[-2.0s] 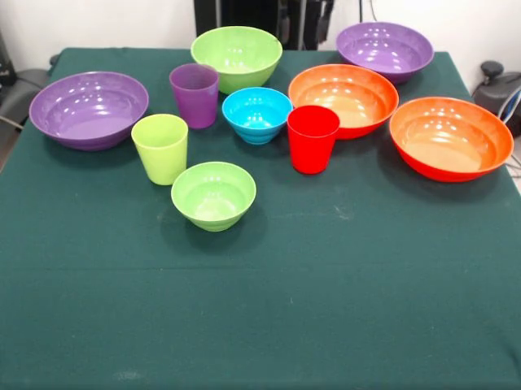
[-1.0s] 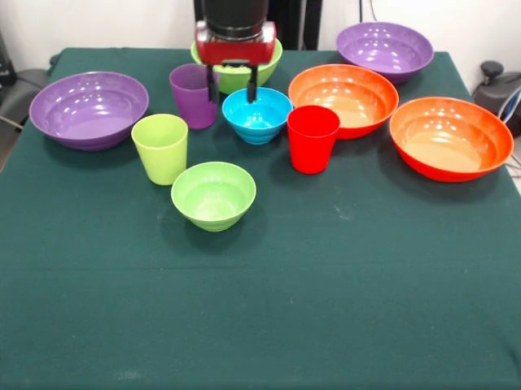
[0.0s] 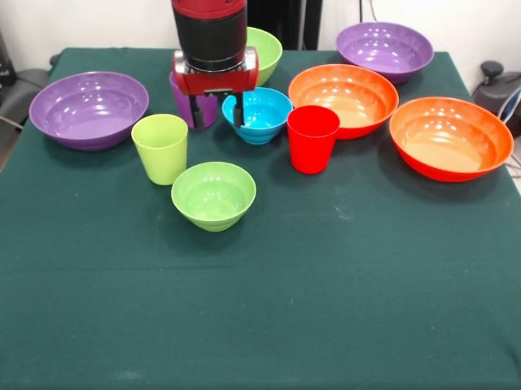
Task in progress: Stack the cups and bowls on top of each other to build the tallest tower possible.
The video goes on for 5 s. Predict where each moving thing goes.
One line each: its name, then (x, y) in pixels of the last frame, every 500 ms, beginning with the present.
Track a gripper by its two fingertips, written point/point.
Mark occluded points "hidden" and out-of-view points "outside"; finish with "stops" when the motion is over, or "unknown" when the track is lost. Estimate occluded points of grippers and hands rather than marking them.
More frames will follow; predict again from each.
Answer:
gripper: (237, 126)/(208, 128) (230, 134)/(199, 137) (216, 147)/(184, 150) (205, 148)/(174, 151) (205, 137)/(175, 139) (224, 112)/(196, 116) (228, 105)/(201, 110) (215, 105)/(188, 109) (203, 106)/(175, 109) (201, 111)/(173, 114) (195, 120)/(168, 124)

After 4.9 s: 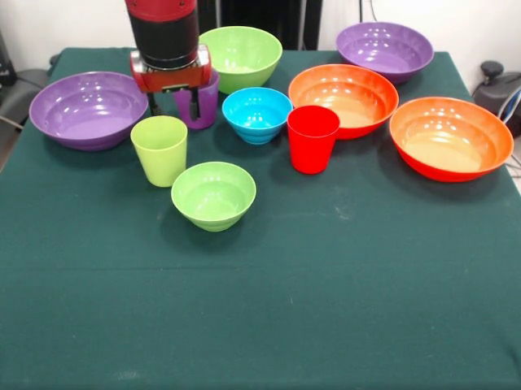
lime green cup: (160, 150) (160, 150) (160, 150) (160, 150) (157, 150) (150, 151) (149, 152) (154, 151) (158, 150) stops
gripper: (194, 119)/(167, 122) (198, 121)/(171, 125) (211, 122)/(184, 127) (221, 124)/(194, 129) (217, 119)/(189, 124) (205, 116)/(176, 120) (202, 116)/(173, 120) (205, 115)/(176, 119) (210, 111)/(181, 115) (215, 107)/(187, 111) (216, 108)/(187, 112)

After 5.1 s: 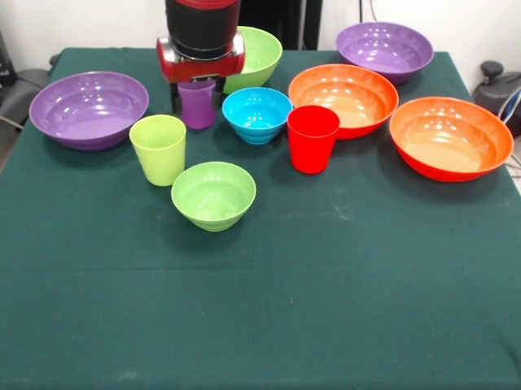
lime green cup: (160, 149) (160, 149) (160, 149) (160, 149) (160, 149) (160, 149) (160, 149) (155, 151) (155, 152) (155, 153) (152, 170)
gripper: (215, 109)/(187, 113) (209, 111)/(179, 115) (203, 114)/(173, 117) (195, 119)/(165, 122) (201, 128)/(172, 132) (202, 133)/(173, 137) (201, 144)/(172, 149) (185, 146)/(185, 146) (184, 145)/(184, 145) (186, 142)/(186, 142) (189, 155)/(189, 155)

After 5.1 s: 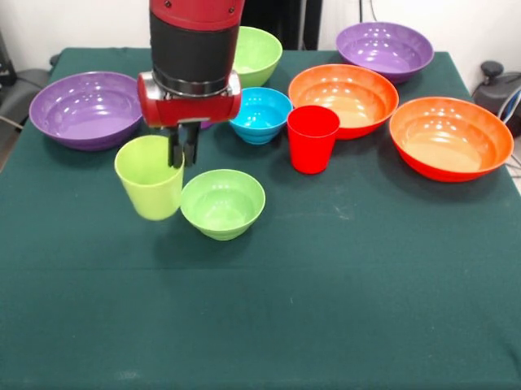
lime green cup: (151, 176) (157, 241) (218, 297) (306, 308) (348, 287) (340, 265) (306, 255) (271, 263) (273, 261) (277, 256) (277, 256)
gripper: (186, 169)/(186, 169) (193, 234)/(193, 234) (259, 289)/(259, 289) (343, 295)/(343, 295) (385, 264)/(385, 264) (371, 239)/(371, 239) (336, 235)/(336, 235) (300, 245)/(300, 245) (305, 243)/(305, 243) (316, 232)/(295, 243) (311, 229)/(285, 242)

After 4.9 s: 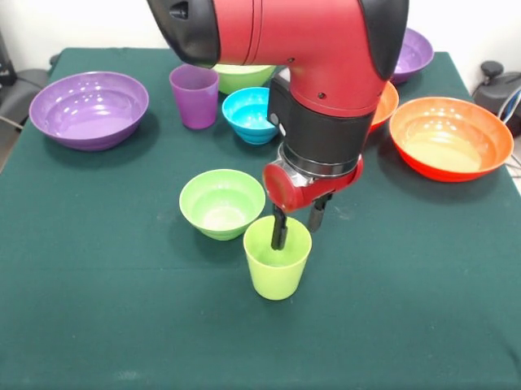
small green bowl: (222, 203) (222, 203) (222, 203) (222, 203) (222, 203) (222, 203) (222, 203) (222, 203) (222, 203) (231, 200) (235, 197)
gripper: (313, 230)/(288, 243) (312, 230)/(286, 243) (331, 223)/(303, 236) (357, 197)/(327, 210) (354, 170)/(321, 180) (323, 154)/(290, 161) (279, 152)/(249, 159) (252, 164)/(223, 170) (243, 189)/(217, 196) (249, 190)/(225, 198) (263, 170)/(240, 179)

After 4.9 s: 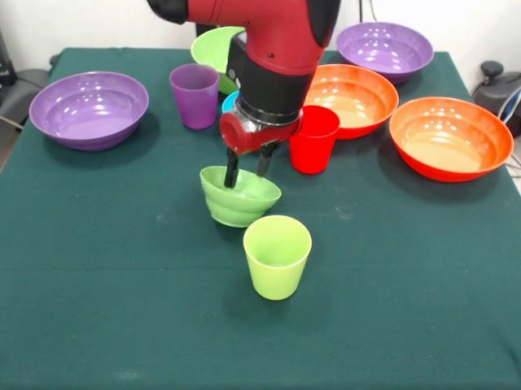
small green bowl: (238, 196) (226, 204) (226, 204) (226, 204) (225, 206) (225, 203) (221, 202) (206, 197) (179, 202) (157, 219) (149, 233)
gripper: (261, 176)/(238, 185) (262, 144)/(240, 152) (267, 145)/(244, 153) (271, 152)/(248, 160) (272, 163)/(249, 171) (274, 173)/(252, 182) (278, 184)/(256, 192) (292, 175)/(269, 183) (302, 177)/(278, 185) (297, 188)/(272, 196) (286, 203)/(258, 210)

